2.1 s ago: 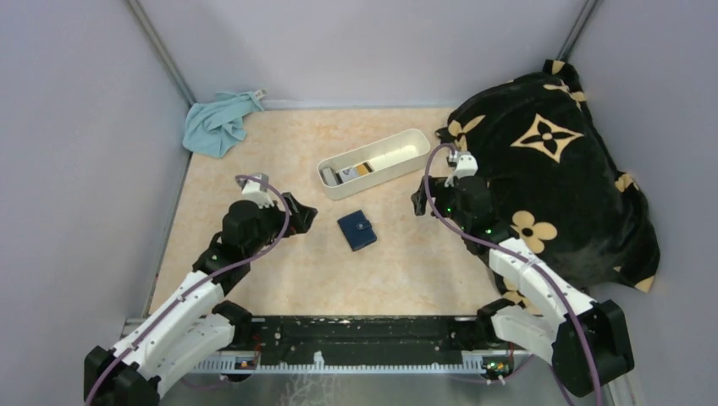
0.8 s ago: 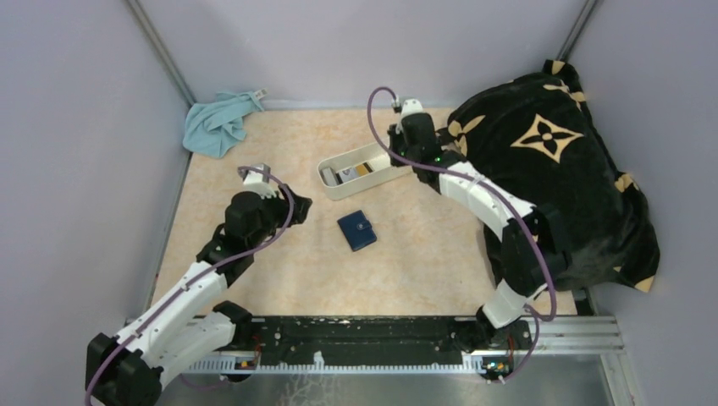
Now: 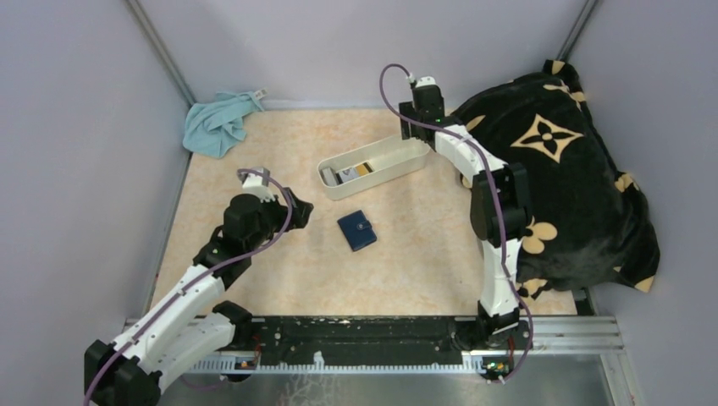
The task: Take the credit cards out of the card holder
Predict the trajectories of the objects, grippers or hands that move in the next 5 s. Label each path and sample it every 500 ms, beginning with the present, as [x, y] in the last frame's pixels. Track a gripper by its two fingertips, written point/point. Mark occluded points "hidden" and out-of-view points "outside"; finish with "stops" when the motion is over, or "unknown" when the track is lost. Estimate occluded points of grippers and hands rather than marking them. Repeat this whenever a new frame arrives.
long white plastic tray: [374, 164] [374, 164] [375, 170] [375, 172] [375, 173] [375, 173] [373, 174] [369, 176] [364, 181] [359, 185] [359, 185]
robot's left gripper: [287, 207]/[311, 205] [288, 209]/[313, 207] [290, 209]/[314, 208] [291, 210]/[315, 209] [292, 210]/[316, 209] [292, 210]/[316, 209] [291, 210]/[316, 209] [294, 211]/[318, 211] [297, 212]/[322, 212] [314, 233]/[314, 233] [315, 234]/[315, 234]
robot's right gripper: [408, 130]/[430, 127] [417, 145]/[427, 144] [422, 158]/[429, 158] [424, 161]/[434, 160] [422, 166]/[434, 166] [420, 165]/[432, 164] [417, 164]/[431, 163] [407, 176]/[421, 174] [409, 173]/[424, 171] [381, 200]/[397, 195] [360, 227]/[373, 220]

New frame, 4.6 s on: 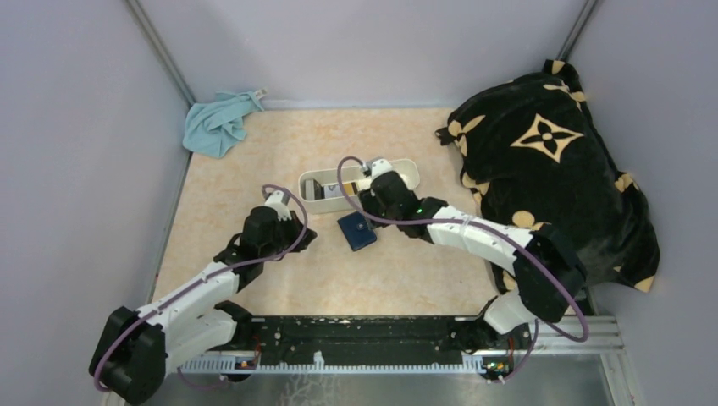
navy blue card holder: [357, 230] [357, 230] [356, 229] [355, 228] [354, 227] [353, 226] [354, 226] [356, 229] [357, 230] [365, 230] [371, 230]
robot's left gripper: [315, 233]/[315, 233] [314, 232]/[314, 232] [312, 233]/[312, 233] [312, 233]/[312, 233] [312, 233]/[312, 233] [315, 231]/[324, 231] [314, 229]/[332, 229] [312, 227]/[334, 228] [311, 226]/[333, 226] [316, 231]/[338, 231] [335, 230]/[356, 234]
robot's right gripper: [369, 214]/[383, 208] [358, 229]/[372, 221] [355, 230]/[369, 223] [356, 224]/[361, 222] [360, 221]/[360, 221] [365, 223]/[365, 223] [365, 217]/[365, 217] [363, 214]/[363, 214] [374, 219]/[374, 219] [399, 225]/[399, 225] [413, 232]/[421, 232]

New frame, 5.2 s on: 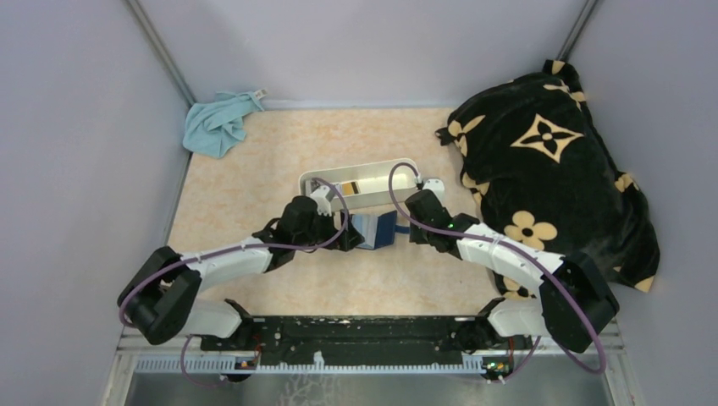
navy blue card holder: [371, 230] [371, 230] [370, 230] [373, 232] [376, 233] [377, 234] [378, 234] [379, 234] [384, 234] stops
robot's left gripper: [342, 234]/[363, 239] [361, 228]/[379, 234] [379, 234]/[382, 235] [384, 241]/[388, 242] [373, 226]/[390, 233] [360, 230]/[378, 235] [352, 233]/[372, 237] [361, 236]/[377, 239] [375, 234]/[386, 236] [383, 234]/[395, 236] [389, 230]/[402, 233]
robot's right gripper: [415, 231]/[421, 231] [418, 233]/[418, 233] [412, 232]/[419, 232] [396, 219]/[396, 219] [394, 232]/[394, 232] [397, 240]/[397, 240] [398, 240]/[398, 240] [399, 240]/[399, 240] [401, 240]/[401, 240] [406, 232]/[406, 232] [409, 232]/[409, 232]

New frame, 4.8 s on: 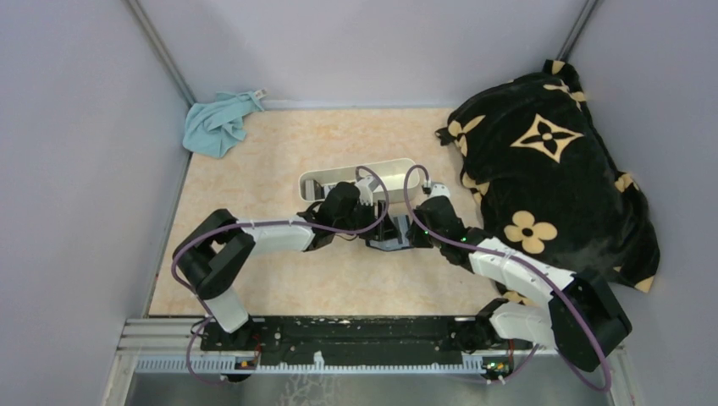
robot's left gripper: [388, 231]/[401, 234] [380, 228]/[394, 232] [373, 224]/[385, 228] [401, 217]/[416, 220] [383, 232]/[398, 236] [376, 241]/[391, 244] [377, 240]/[392, 243] [379, 239]/[392, 242] [381, 236]/[393, 237] [379, 227]/[395, 230] [388, 219]/[403, 223]
robot's right gripper: [408, 233]/[408, 233] [409, 231]/[409, 231] [408, 232]/[408, 232] [430, 219]/[430, 219] [425, 230]/[425, 230] [411, 215]/[411, 215] [401, 227]/[401, 227] [404, 238]/[404, 238] [403, 231]/[403, 231] [407, 221]/[407, 221] [406, 223]/[406, 223]

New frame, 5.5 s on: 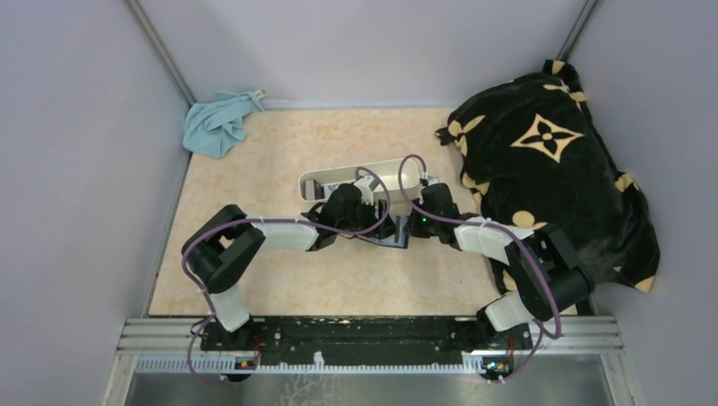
grey credit card with dark stripe: [394, 230] [392, 229] [391, 229] [392, 229] [392, 229] [391, 229] [390, 229] [390, 229] [382, 231] [372, 233] [364, 234]
robot's left gripper: [383, 225]/[399, 229] [378, 229]/[393, 232] [380, 230]/[391, 233] [385, 235]/[394, 235] [386, 232]/[394, 231] [383, 231]/[391, 229] [388, 231]/[394, 228] [391, 230]/[397, 228] [380, 233]/[385, 232] [373, 234]/[378, 232] [367, 233]/[367, 233]

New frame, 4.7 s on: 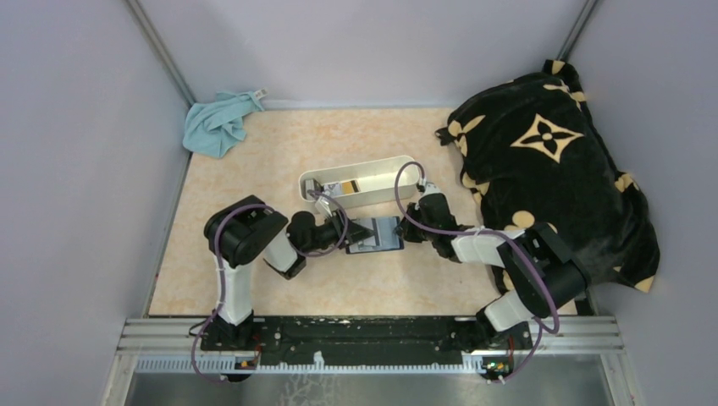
grey credit card with dark stripe: [368, 233] [362, 234] [355, 230] [341, 203] [327, 196] [312, 189] [312, 188] [311, 188] [311, 187] hidden [309, 186]
robot's left gripper: [370, 233]/[373, 232] [363, 235]/[363, 235] [356, 236]/[356, 236] [339, 176]/[339, 176] [314, 179]/[314, 179] [314, 186]/[314, 186] [315, 187]/[315, 187] [313, 188]/[315, 187] [310, 186]/[314, 185] [324, 173]/[328, 172] [370, 215]/[370, 215]

